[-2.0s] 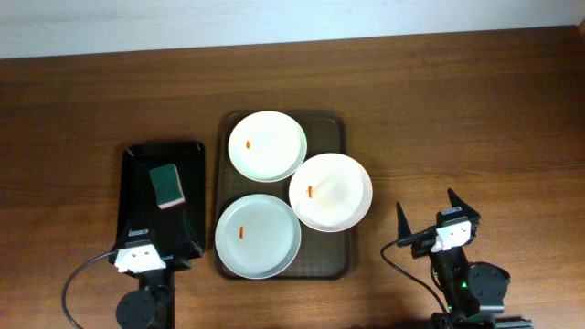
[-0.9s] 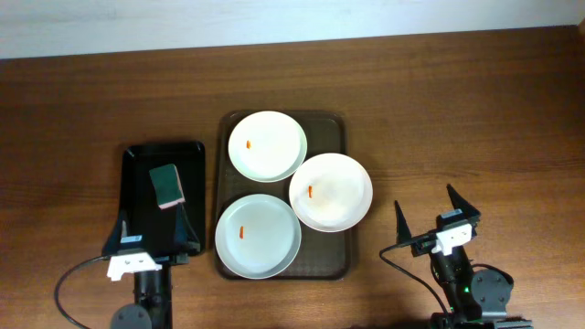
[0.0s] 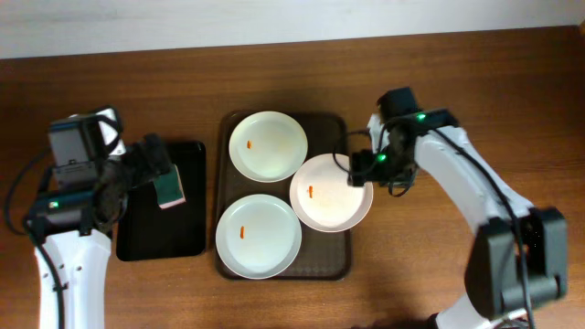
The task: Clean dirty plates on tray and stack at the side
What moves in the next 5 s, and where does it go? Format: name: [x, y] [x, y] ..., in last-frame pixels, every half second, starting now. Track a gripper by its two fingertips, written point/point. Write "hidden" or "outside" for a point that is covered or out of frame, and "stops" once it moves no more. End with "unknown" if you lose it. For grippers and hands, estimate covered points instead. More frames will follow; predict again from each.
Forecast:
cream plate: [268, 146] [268, 146] [268, 146] [268, 146] [268, 146] [268, 146] [268, 146] [268, 146] [269, 150] [273, 153] [284, 148]
pale pink plate: [331, 192] [335, 190] [336, 190] [336, 190] [336, 190] [336, 190] [336, 190] [336, 190] [338, 196] [339, 200] [340, 202]
green and pink sponge: [167, 186] [167, 186] [165, 188] [165, 191] [166, 195] [173, 196] [161, 175] [210, 134] [238, 149] [255, 158] [229, 142]
small black tray: [162, 200] [162, 200] [161, 200] [160, 199] [160, 199] [162, 209] stops
robot's left gripper: [112, 163]/[159, 144] [110, 170]/[156, 151] [152, 187]/[176, 180] [152, 186]/[176, 179] [163, 184]/[164, 184] [170, 184]/[171, 184] [161, 161]/[161, 161] [213, 116]/[213, 116] [255, 130]/[255, 130] [246, 147]/[246, 147] [222, 127]/[222, 127]
robot's right gripper: [352, 184]/[380, 185] [374, 190]/[376, 190] [360, 154]/[384, 153] [358, 153]/[381, 152] [357, 150]/[381, 149] [356, 150]/[381, 149] [346, 145]/[368, 141] [298, 133]/[312, 131] [307, 145]/[307, 145] [305, 146]/[305, 146] [323, 146]/[323, 146]

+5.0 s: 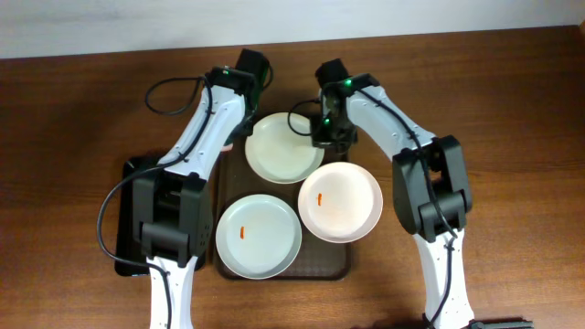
cream plate: [284, 148] [299, 140] [300, 145] [289, 138] [279, 132] [404, 129] [452, 151] stops
pale pink plate: [340, 202] [340, 211] [340, 211] [340, 211] [340, 211] [340, 211] [340, 211] [321, 191] [301, 171] [293, 163] [293, 164]
green and pink sponge: [229, 142] [149, 171] [168, 221] [168, 222] [168, 222] [168, 222] [168, 222] [169, 222] [169, 222] [171, 216] [175, 207]
robot's left gripper: [222, 127]/[222, 127] [149, 157]/[149, 157] [163, 206]/[163, 206] [163, 206]/[163, 206] [163, 206]/[163, 206] [163, 207]/[163, 207] [163, 207]/[163, 207] [163, 207]/[163, 207] [163, 207]/[163, 207] [164, 205]/[164, 205] [162, 188]/[162, 188]
robot's right gripper: [323, 146]/[323, 146] [335, 128]/[335, 128] [324, 121]/[324, 121] [293, 112]/[293, 112] [301, 115]/[301, 115] [460, 121]/[460, 121] [453, 132]/[474, 145] [378, 215]/[383, 215] [347, 151]/[347, 151] [327, 159]/[338, 157] [330, 161]/[330, 161]

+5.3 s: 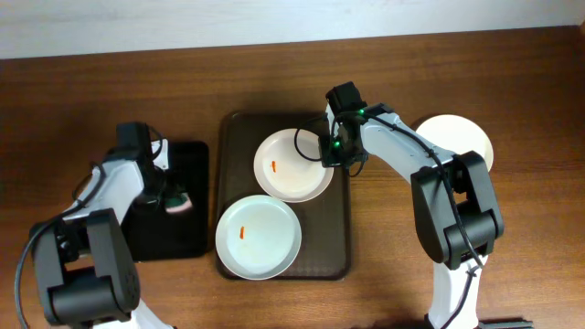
pale pink plate: [293, 164] [294, 165] [294, 165] [297, 161] [300, 158] [300, 151] [244, 148] [186, 150] [199, 154] [431, 94] [453, 151]
green and pink sponge: [177, 201] [177, 207] [277, 159] [236, 161] [195, 163] [167, 179] [162, 211] [150, 224] stops
small black tray: [165, 201] [170, 215] stops
robot's left gripper: [177, 189]/[177, 189] [176, 194]/[176, 194] [281, 142]/[281, 142] [271, 157]/[271, 157] [235, 126]/[235, 126] [161, 162]/[161, 162] [150, 214]/[150, 214] [145, 212]/[145, 212] stops
robot's right gripper: [330, 161]/[330, 161] [331, 163]/[331, 163] [331, 164]/[331, 164] [332, 167]/[332, 167] [337, 172]/[337, 172] [341, 138]/[341, 138] [257, 116]/[257, 116] [202, 121]/[203, 120] [209, 130]/[209, 130] [473, 116]/[473, 116] [408, 125]/[430, 131]

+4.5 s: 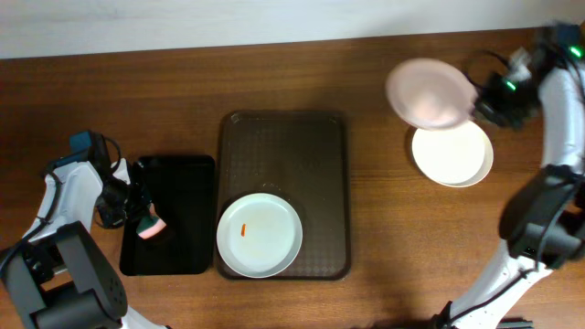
pale pink plate: [431, 94] [453, 151] stops
pale blue plate: [260, 235] [260, 235] [270, 230] [281, 216] [292, 188] [295, 186] [295, 186] [295, 186] [297, 189] [295, 187] [302, 189]
green and pink sponge: [150, 224] [150, 224] [151, 223] [152, 223] [159, 218] [174, 207] [178, 204] [204, 169] [275, 180] [268, 182] [170, 187]
robot's left gripper: [145, 212]/[145, 212] [145, 212]/[145, 212] [146, 211]/[146, 211] [147, 211]/[147, 211] [152, 208]/[152, 208] [178, 198]/[178, 198] [174, 183]/[174, 183] [177, 159]/[177, 159] [294, 170]/[294, 170] [265, 172]/[265, 172] [162, 149]/[162, 149]
robot's right gripper: [473, 116]/[473, 116] [408, 125]/[430, 131] [300, 232]/[310, 221] [317, 194]/[318, 193] [328, 183]/[331, 182] [332, 177]/[332, 177] [332, 177]/[332, 177] [332, 177]/[332, 177] [334, 180]/[334, 180] [335, 189]/[335, 188] [342, 184]/[342, 184]

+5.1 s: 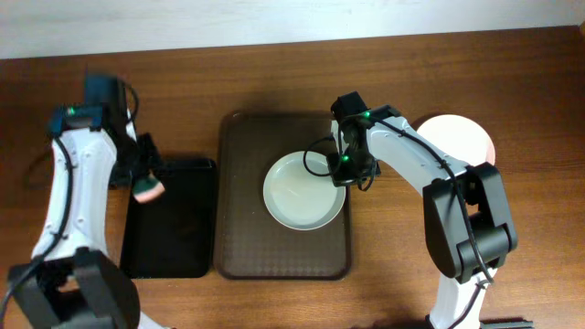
pale blue plate: [304, 190] [307, 180] [212, 182] [174, 166] [172, 151] [373, 75] [452, 149] stops
green and pink sponge: [147, 188] [170, 213] [168, 207] stops
robot's left gripper: [144, 171]/[144, 171] [145, 210]/[184, 196] [79, 228]/[119, 196] [48, 247]/[85, 207] [48, 247]/[85, 207] [47, 248]/[85, 208] [47, 248]/[85, 208] [47, 248]/[84, 208] [48, 249]/[85, 209] [47, 249]/[85, 209] [81, 222]/[124, 191]
robot's right gripper: [342, 183]/[342, 183] [342, 166]/[342, 166] [247, 132]/[247, 132] [172, 136]/[173, 136] [174, 122]/[175, 122] [425, 71]/[425, 71] [475, 148]/[496, 164] [332, 161]/[374, 138] [403, 180]/[454, 169] [403, 201]/[452, 193] [403, 201]/[452, 193]

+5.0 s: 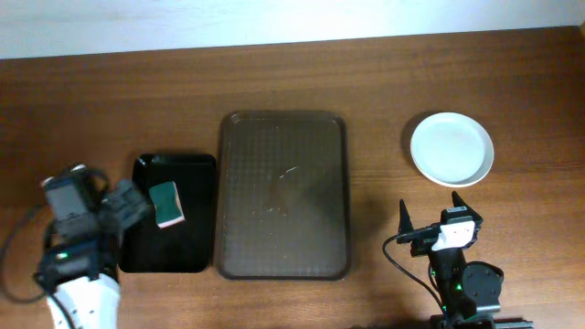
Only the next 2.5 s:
robot's left gripper: [81, 222]/[124, 191] [121, 207]/[166, 193] [141, 220]/[182, 208] stops

